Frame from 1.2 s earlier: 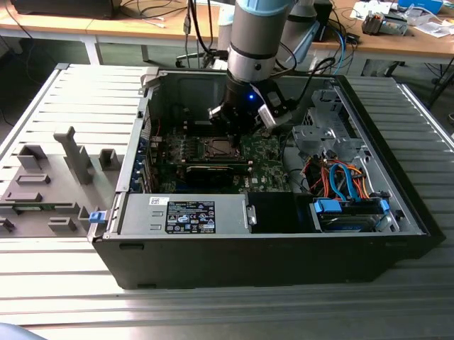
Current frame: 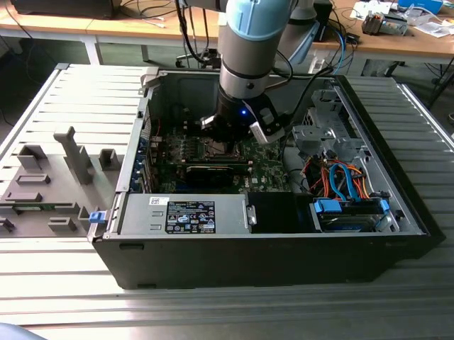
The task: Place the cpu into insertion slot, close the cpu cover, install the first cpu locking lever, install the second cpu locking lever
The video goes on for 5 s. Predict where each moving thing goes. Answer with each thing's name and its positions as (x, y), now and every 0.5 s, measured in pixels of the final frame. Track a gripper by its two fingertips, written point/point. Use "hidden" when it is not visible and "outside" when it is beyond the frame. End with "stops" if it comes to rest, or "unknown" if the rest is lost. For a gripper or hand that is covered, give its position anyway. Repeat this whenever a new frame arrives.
metal CPU locking lever: (233, 152) (232, 152) (230, 153) (229, 154) (227, 155) (224, 156) (223, 157) stops
gripper: (229, 150)/(229, 150) (227, 152)/(226, 152) (224, 154)/(224, 154) (220, 155)/(220, 155) (217, 157)/(217, 157) (213, 159)/(213, 160) (210, 161)/(210, 161) (207, 161)/(206, 161) stops

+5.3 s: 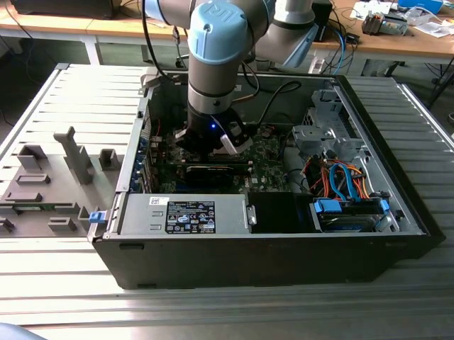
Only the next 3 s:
gripper: (204, 159)/(204, 159) (204, 159)/(204, 159) (204, 159)/(204, 159) (206, 152)/(206, 152) (219, 150)/(218, 150) (223, 147)/(223, 147) (223, 149)/(223, 149)

